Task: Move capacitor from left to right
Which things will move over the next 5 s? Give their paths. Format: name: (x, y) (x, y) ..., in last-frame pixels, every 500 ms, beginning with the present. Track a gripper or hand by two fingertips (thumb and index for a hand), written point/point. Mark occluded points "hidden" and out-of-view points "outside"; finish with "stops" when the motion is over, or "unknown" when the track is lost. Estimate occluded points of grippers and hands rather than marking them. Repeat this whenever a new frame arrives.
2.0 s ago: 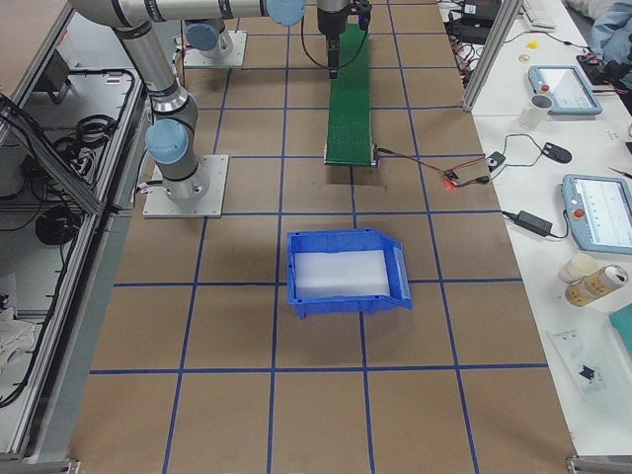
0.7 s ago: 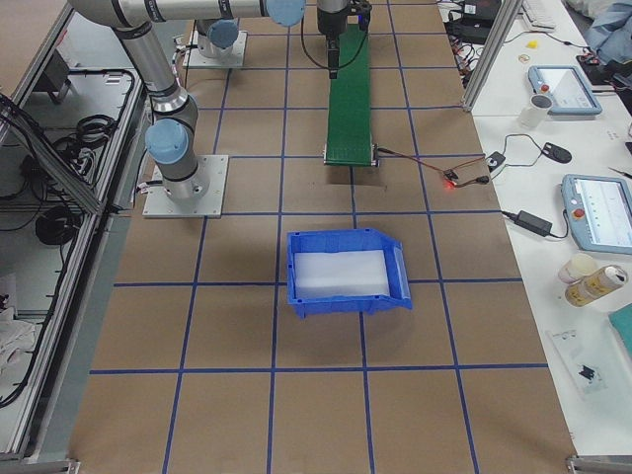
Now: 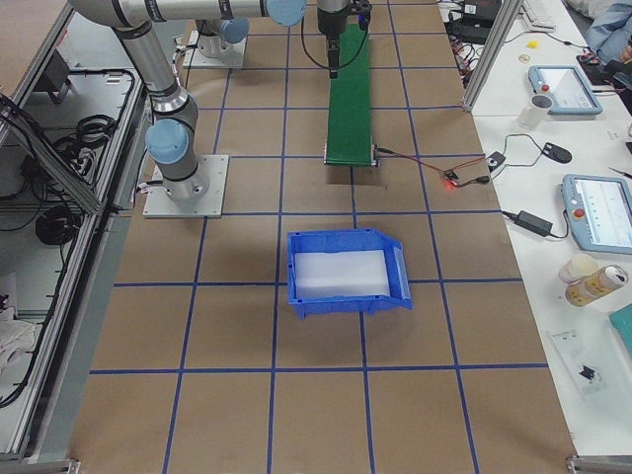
robot's left gripper: outside outside/(328, 3) outside/(326, 9) (324, 5)/(324, 10) outside outside (359, 11)/(358, 15) (358, 25)/(357, 29) (353, 24)/(352, 29) (339, 1)/(340, 13) outside

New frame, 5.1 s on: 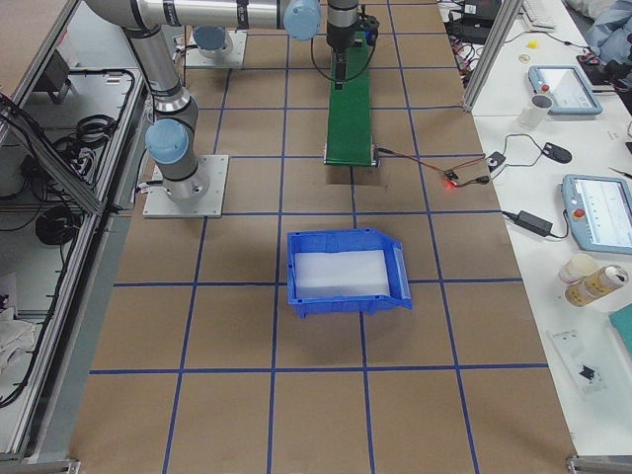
robot's right gripper: (336, 68)/(337, 87) (353, 99)/(354, 118) (355, 117)/(356, 137) (353, 122)/(354, 143) (353, 121)/(354, 143) (353, 121)/(354, 142) (353, 120)/(354, 142) stops

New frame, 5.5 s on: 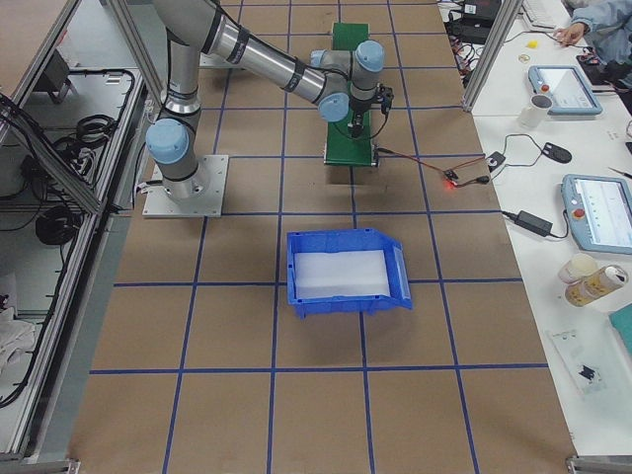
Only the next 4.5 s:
small dark cylindrical capacitor: (354, 131) (358, 137) (362, 142) (363, 160) (356, 210) (349, 260) (345, 271) stops
person's hand: (559, 33)/(554, 37) (563, 28)/(560, 34) (566, 24)/(566, 31) (568, 21)/(569, 29) (567, 20)/(568, 28) (566, 20)/(567, 28) (566, 18)/(567, 26) (567, 16)/(567, 24) (565, 17)/(562, 21) (564, 17)/(558, 18)
robot's right gripper: (356, 117)/(355, 137) (356, 130)/(355, 142) (363, 133)/(362, 139) (366, 156)/(367, 163) (361, 220)/(364, 229) (350, 266)/(353, 276) (348, 266)/(352, 280) (353, 214)/(362, 242) (358, 128)/(366, 153) (346, 72)/(351, 91)

